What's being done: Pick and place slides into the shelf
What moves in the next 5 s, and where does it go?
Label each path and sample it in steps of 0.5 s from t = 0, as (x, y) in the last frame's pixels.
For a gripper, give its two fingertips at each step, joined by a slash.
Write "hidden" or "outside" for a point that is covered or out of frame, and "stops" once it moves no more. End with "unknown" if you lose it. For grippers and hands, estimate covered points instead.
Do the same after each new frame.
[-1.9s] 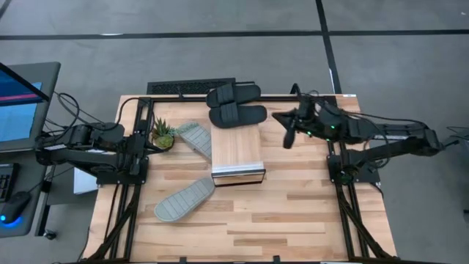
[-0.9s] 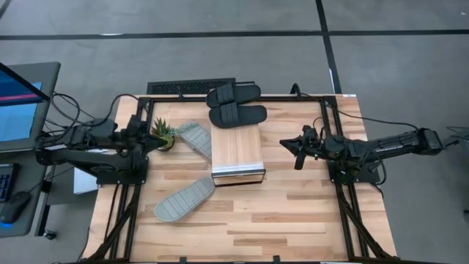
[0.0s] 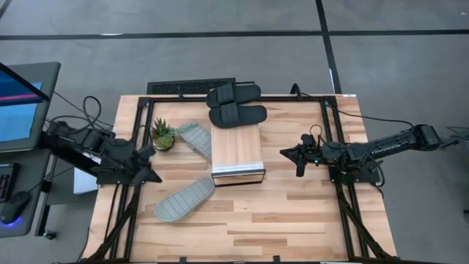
robot's left gripper: (162, 183)/(162, 183) (155, 200)/(155, 200) (153, 208)/(153, 208) (155, 204)/(156, 209) (157, 197)/(159, 205) (158, 198)/(160, 208) (162, 202)/(164, 213) (162, 204)/(164, 214) (163, 209)/(163, 209) (162, 202)/(163, 205) (157, 202)/(159, 211)

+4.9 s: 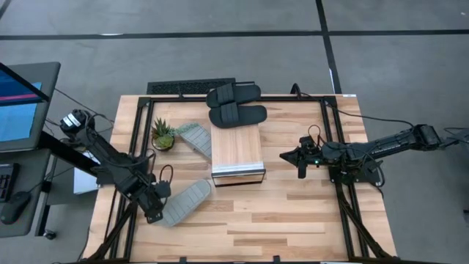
gray slide sandal: (183, 203) (183, 203) (183, 203) (182, 204) (182, 205) (183, 207) (184, 208) (176, 191) (185, 159) (209, 145) (223, 134)
robot's left gripper: (158, 201)/(160, 209) (156, 207)/(158, 216) (156, 210)/(160, 219) (154, 205)/(158, 214) (158, 210)/(162, 218) (163, 218)/(165, 223) (163, 223)/(163, 224) (156, 204)/(156, 206) (160, 172)/(161, 173) (186, 153)/(187, 154) (196, 135)/(196, 136)
robot's right gripper: (279, 155)/(279, 155) (279, 155)/(279, 155) (279, 155)/(279, 155) (279, 155)/(279, 155) (279, 155)/(279, 155) (279, 155)/(279, 155) (279, 155)/(279, 155) (280, 156)/(280, 156) (280, 159)/(280, 159) (282, 165)/(282, 165) (284, 168)/(284, 168)

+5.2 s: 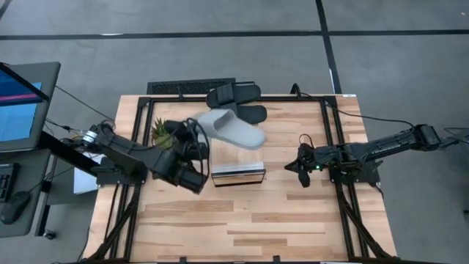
gray slide sandal: (227, 130) (228, 106) (236, 109) (234, 122) (231, 132) (230, 139) (233, 137) (234, 141) (234, 144) (234, 148) (234, 148)
robot's left gripper: (197, 121)/(198, 122) (191, 96)/(192, 97) (203, 101)/(204, 101) (204, 124)/(205, 125) (199, 132)/(200, 133) (198, 135)/(198, 136) (204, 133)/(204, 134) (205, 133)/(206, 136) (205, 134)/(207, 138) (204, 133)/(207, 141) (204, 129)/(207, 139)

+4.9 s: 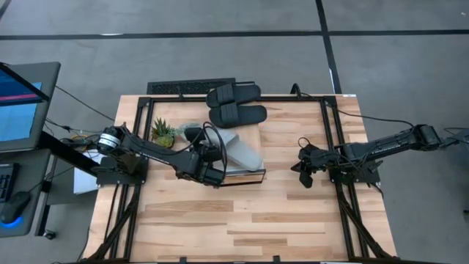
robot's left gripper: (203, 131)/(206, 140) (200, 131)/(202, 142) (194, 138)/(196, 149) (206, 149)/(206, 161) (222, 162)/(222, 163) (220, 171)/(220, 171) (228, 170)/(228, 170) (231, 167)/(231, 167) (241, 143)/(241, 143) (218, 160)/(218, 160) (217, 165)/(217, 165)

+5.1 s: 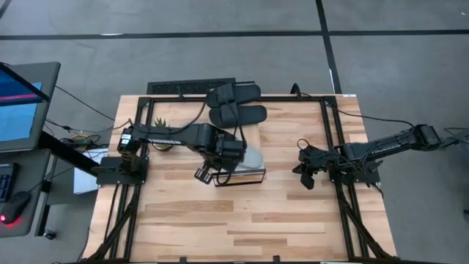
gray slide sandal: (234, 150) (234, 148) (238, 140) (240, 136) stops
robot's left gripper: (218, 163)/(218, 163) (225, 159)/(225, 159) (232, 145)/(232, 145) (237, 144)/(237, 144) (246, 135)/(246, 135) (243, 110)/(243, 110) (222, 125)/(222, 125) (206, 136)/(206, 136) (198, 140)/(198, 140) stops
robot's right gripper: (292, 171)/(292, 171) (292, 171)/(292, 171) (292, 171)/(292, 171) (292, 171)/(292, 171) (291, 165)/(291, 165) (281, 154)/(281, 154) (278, 151)/(278, 151) (277, 154)/(277, 154) (266, 156)/(266, 156) (260, 151)/(260, 151) (258, 143)/(258, 143)

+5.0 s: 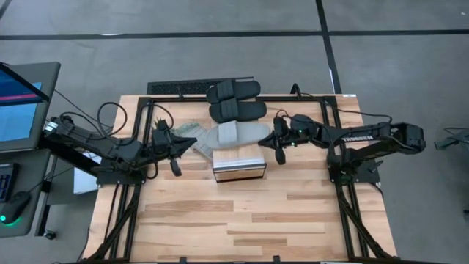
robot's left gripper: (197, 140)/(197, 140) (198, 141)/(198, 141) (192, 153)/(192, 153) (192, 169)/(194, 171) (197, 169)/(201, 169) (203, 169)/(207, 165) (204, 162)/(208, 158) (202, 157)/(206, 152) (202, 155)/(206, 151) (201, 153)/(206, 149) (207, 156)/(211, 152)
robot's right gripper: (258, 143)/(258, 143) (258, 148)/(258, 148) (269, 128)/(269, 128) (282, 121)/(282, 121) (284, 122)/(284, 122) (289, 122)/(289, 122) (297, 122)/(297, 122) stops

